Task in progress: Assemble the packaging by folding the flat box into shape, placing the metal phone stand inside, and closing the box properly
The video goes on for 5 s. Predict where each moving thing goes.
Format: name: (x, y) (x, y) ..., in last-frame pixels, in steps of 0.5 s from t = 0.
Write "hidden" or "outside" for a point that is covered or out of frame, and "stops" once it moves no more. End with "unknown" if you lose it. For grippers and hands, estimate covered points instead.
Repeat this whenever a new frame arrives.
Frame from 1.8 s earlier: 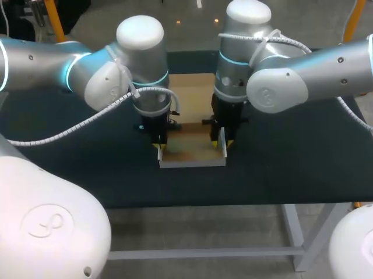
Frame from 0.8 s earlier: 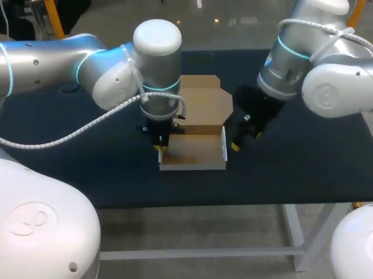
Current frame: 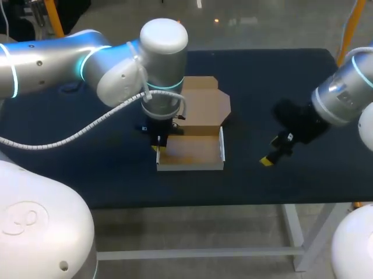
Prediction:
robot's left gripper: (157, 146) (156, 146) (152, 145) (153, 145) (158, 145) (158, 145) (163, 139) (155, 137) (135, 139) (117, 140) (105, 138)
robot's right gripper: (272, 151) (274, 153) (280, 157) (280, 157) (279, 158) (277, 158) (277, 157) (279, 153) (285, 145) (298, 137) (304, 131)

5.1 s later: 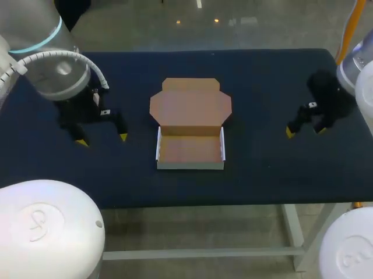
robot's left gripper: (103, 137) (100, 135) (98, 135) (99, 136) (100, 139) (95, 144) (90, 145) (85, 145) (85, 145) (85, 144) (84, 140)
robot's right gripper: (306, 131) (312, 128) (317, 129) stops

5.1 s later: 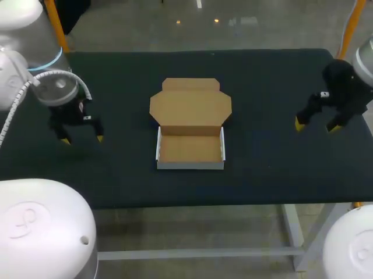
robot's left gripper: (83, 138) (81, 128) (77, 121) (73, 114) (69, 107) (67, 103) (66, 99) (66, 96) (66, 93) (67, 91) (68, 88)

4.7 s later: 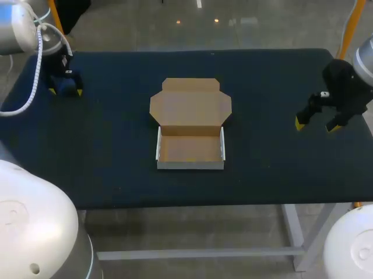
dark metal phone stand: (69, 84) (69, 84) (69, 84) (69, 83) (69, 83) (71, 83) (75, 84) (79, 88) (86, 94) (102, 103) (118, 113)
robot's left gripper: (67, 90) (68, 87) (69, 84) (69, 84) (69, 83) (70, 83) (77, 83) (79, 87) (85, 92) (95, 96) (113, 107)
robot's right gripper: (317, 126) (317, 126) (317, 126) (317, 126) (317, 126) (317, 126) (306, 125) (291, 131) (286, 138) stops

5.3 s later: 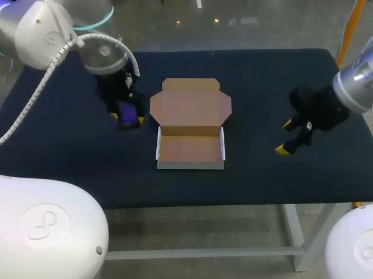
dark metal phone stand: (128, 118) (157, 131) (175, 135) (186, 138) (191, 144) (192, 148) stops
robot's left gripper: (129, 116) (157, 128) (176, 130) (188, 133) (193, 140) (192, 145) (191, 146) (193, 145) (192, 145) (192, 149) (192, 157)

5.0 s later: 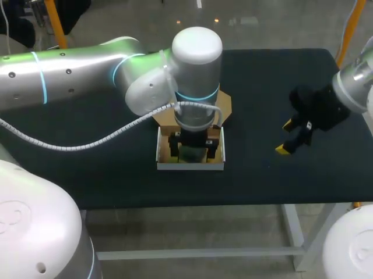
cardboard mailer box: (191, 125) (192, 127) (190, 133) (190, 137) stops
dark metal phone stand: (192, 150) (192, 153) (192, 159) (192, 162) stops
robot's left gripper: (192, 157) (193, 165) (193, 172) (192, 175) (195, 164) (179, 150) (163, 134) (149, 121) (140, 114) (136, 115) (131, 115)
robot's right gripper: (286, 137) (286, 137) (286, 137) (286, 137) (286, 137) (286, 137) (286, 137) (281, 118) (273, 100) (265, 90) (254, 82)

